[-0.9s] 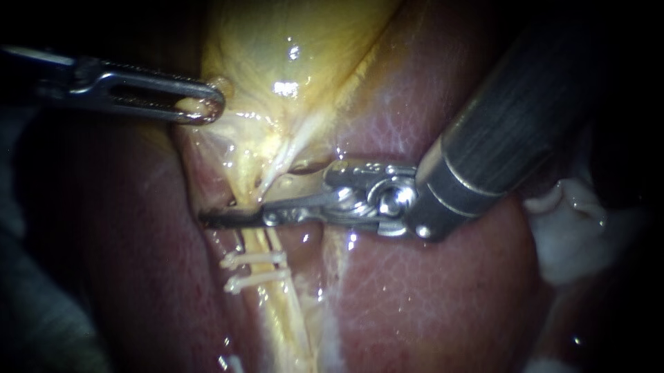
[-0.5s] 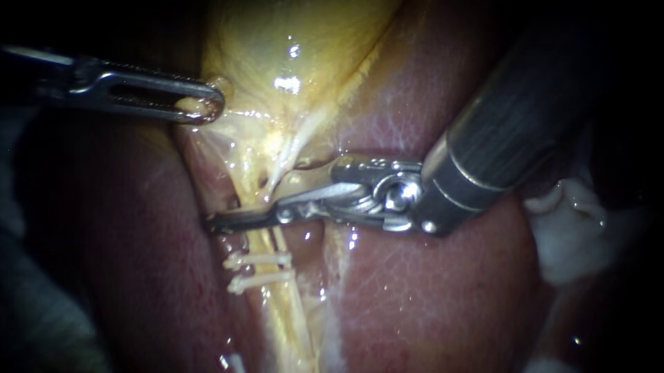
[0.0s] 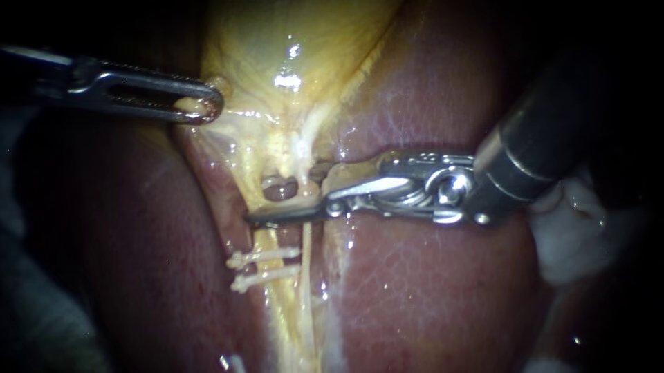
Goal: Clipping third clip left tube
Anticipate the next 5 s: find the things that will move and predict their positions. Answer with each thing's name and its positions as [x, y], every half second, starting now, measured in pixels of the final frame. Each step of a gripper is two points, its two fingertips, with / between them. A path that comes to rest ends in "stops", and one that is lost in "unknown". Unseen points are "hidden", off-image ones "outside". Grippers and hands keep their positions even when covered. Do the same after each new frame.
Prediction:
white surgical clip: [292, 199] [332, 188] [353, 192] [364, 203] [340, 215] [317, 218] [305, 217] [284, 232] [259, 237] [243, 217] [237, 200]
right gripper: [256, 186]/[247, 220] [296, 168]/[286, 216] [320, 174]/[312, 226] [329, 185]/[327, 241] [300, 198]/[305, 254] [279, 204]/[285, 255] [269, 205]/[275, 253] [245, 221]/[253, 270] [220, 226]/[229, 274] [204, 206]/[212, 251] [197, 191]/[204, 231]

